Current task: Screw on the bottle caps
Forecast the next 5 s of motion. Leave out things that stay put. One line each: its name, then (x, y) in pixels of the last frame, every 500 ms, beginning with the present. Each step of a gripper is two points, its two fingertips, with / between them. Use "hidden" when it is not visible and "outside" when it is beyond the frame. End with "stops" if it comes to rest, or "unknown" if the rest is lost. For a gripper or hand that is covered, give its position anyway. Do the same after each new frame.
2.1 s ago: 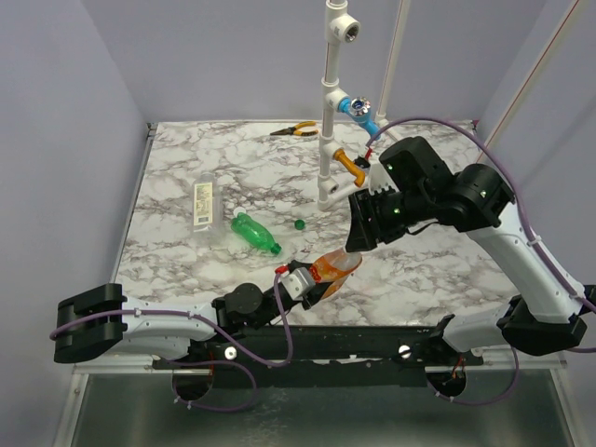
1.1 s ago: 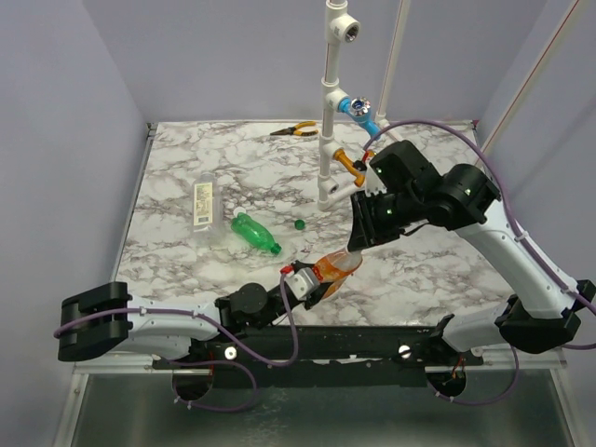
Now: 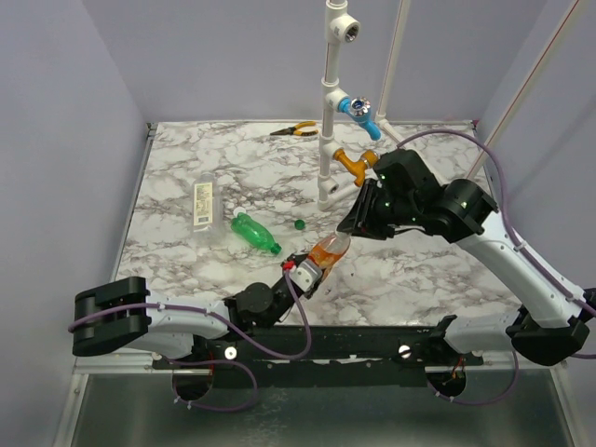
white bottle cap: hidden hidden hidden hidden hidden (347, 233) (343, 229) (338, 226) (335, 222) (332, 217) (330, 213)
robot's right gripper: (340, 229)/(348, 232) (335, 224)/(344, 227) (340, 233)/(349, 235) (339, 234)/(348, 236) (334, 237)/(349, 240) (326, 235)/(351, 240) (321, 226)/(349, 232) (335, 216)/(356, 217) (333, 208)/(348, 203) (330, 214)/(344, 205) (328, 215)/(341, 204)

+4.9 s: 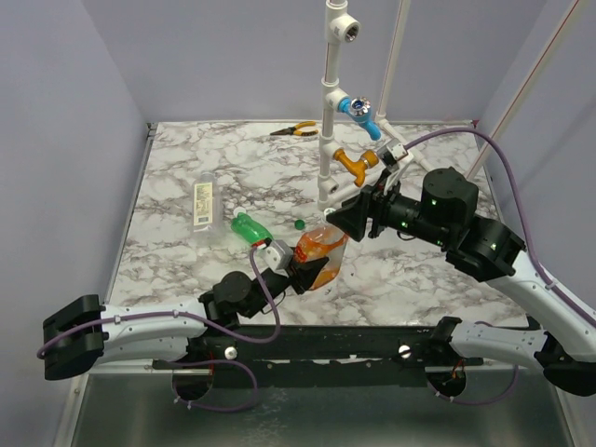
orange-labelled plastic bottle: (321, 252) (322, 252) (322, 252) (323, 252) (323, 252) (321, 250) (321, 249) (319, 248) (317, 243) (316, 235) (317, 232)
robot's left gripper: (320, 249)/(328, 257) (321, 250)/(329, 259) (322, 248)/(330, 257) (323, 248)/(331, 256) (322, 248)/(330, 257) (320, 245)/(328, 255) (319, 245)/(328, 255) (318, 244)/(326, 254) (316, 239)/(325, 248) (313, 231)/(323, 238) (314, 228)/(324, 235)
robot's right gripper: (328, 215)/(341, 204) (326, 215)/(338, 204) (326, 216)/(339, 205) (327, 214)/(338, 206) (329, 213)/(336, 208) (328, 211)/(335, 207) (329, 212)/(336, 208) (327, 211)/(334, 207) (324, 205)/(331, 202) (321, 194)/(329, 193) (323, 190)/(332, 189)

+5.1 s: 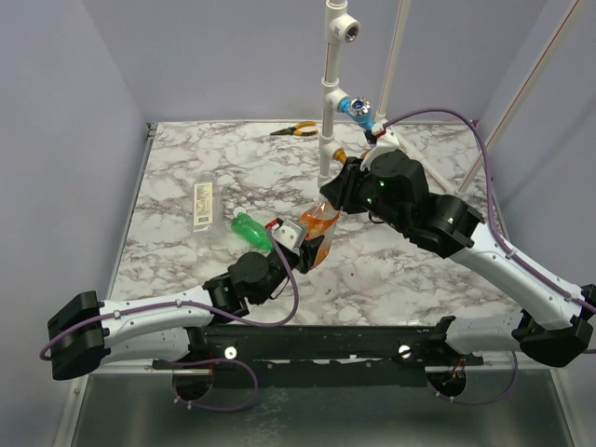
robot's right gripper: (324, 190)/(332, 189) (323, 190)/(332, 189) (319, 189)/(328, 187) (322, 190)/(331, 190) (321, 186)/(330, 186) (317, 182)/(327, 182) (316, 182)/(326, 182) (311, 185)/(324, 184) (308, 186)/(324, 184) (305, 188)/(329, 186) (305, 191)/(337, 188)

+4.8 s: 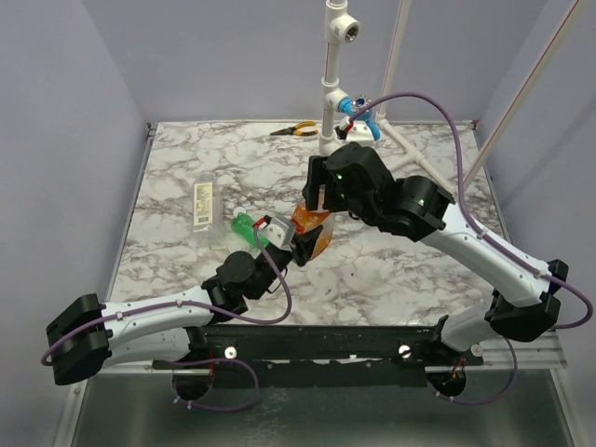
robot's right gripper: (305, 190)/(336, 188) (308, 187)/(339, 183) (308, 179)/(337, 175) (312, 179)/(332, 176) (311, 179)/(327, 176) (312, 179)/(322, 178) (316, 173)/(326, 174) (320, 171)/(331, 173) (319, 173)/(332, 175) (311, 175)/(333, 176) (310, 178)/(341, 179)

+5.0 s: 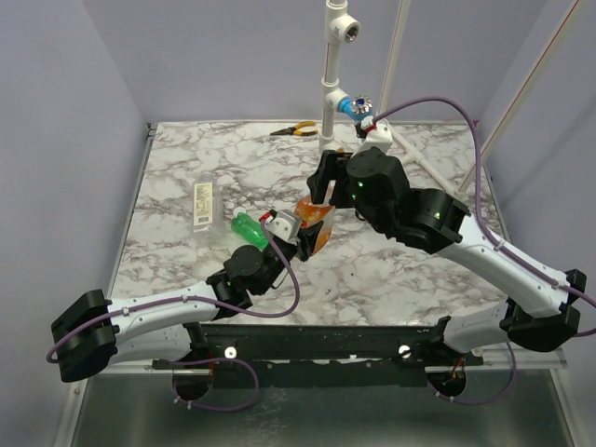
orange-labelled plastic bottle: (314, 221) (314, 224) (313, 231) (313, 237) (314, 238) (313, 238) (316, 234) (319, 227) (320, 220) (321, 213) (319, 219)
robot's left gripper: (312, 214)/(323, 220) (312, 217)/(323, 224) (310, 225)/(319, 233) (314, 231)/(322, 240) (315, 232)/(323, 241) (314, 231)/(323, 240) (315, 231)/(323, 240) (320, 220)/(329, 229) (319, 209)/(330, 216) (317, 205)/(328, 211) (316, 215)/(327, 222)
robot's right gripper: (310, 178)/(341, 178) (311, 180)/(339, 174) (315, 181)/(339, 172) (309, 192)/(326, 180) (310, 195)/(323, 185) (312, 196)/(324, 188) (316, 196)/(323, 191) (322, 183)/(330, 179) (325, 171)/(334, 170) (324, 166)/(334, 167) (316, 178)/(337, 178)

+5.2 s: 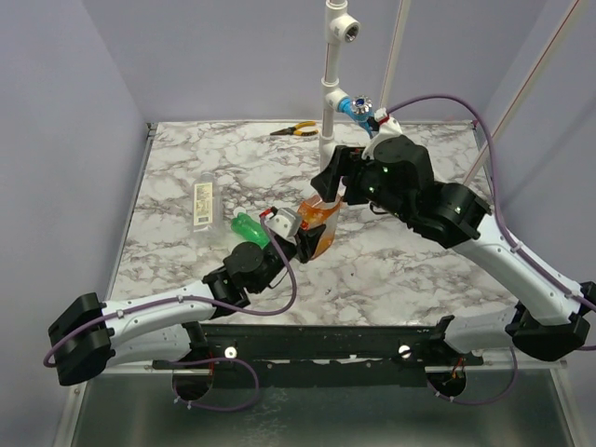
orange-labelled plastic bottle: (319, 223) (322, 232) (322, 235) (322, 235) (321, 236) (322, 238) (323, 243) (324, 243) (325, 243) (325, 245) (322, 257)
robot's left gripper: (315, 217)/(325, 224) (320, 226)/(329, 234) (322, 228)/(330, 237) (322, 229)/(330, 238) (321, 230)/(330, 239) (322, 232)/(330, 241) (321, 238)/(328, 249) (321, 240)/(328, 251) (323, 238)/(330, 248) (323, 239)/(330, 248) (325, 261)/(328, 273)
robot's right gripper: (314, 179)/(342, 178) (314, 186)/(338, 179) (322, 187)/(338, 181) (324, 189)/(337, 184) (325, 191)/(337, 187) (329, 192)/(337, 189) (334, 201)/(342, 197) (332, 202)/(341, 198) (333, 201)/(342, 197) (336, 202)/(343, 199) (337, 223)/(342, 218)

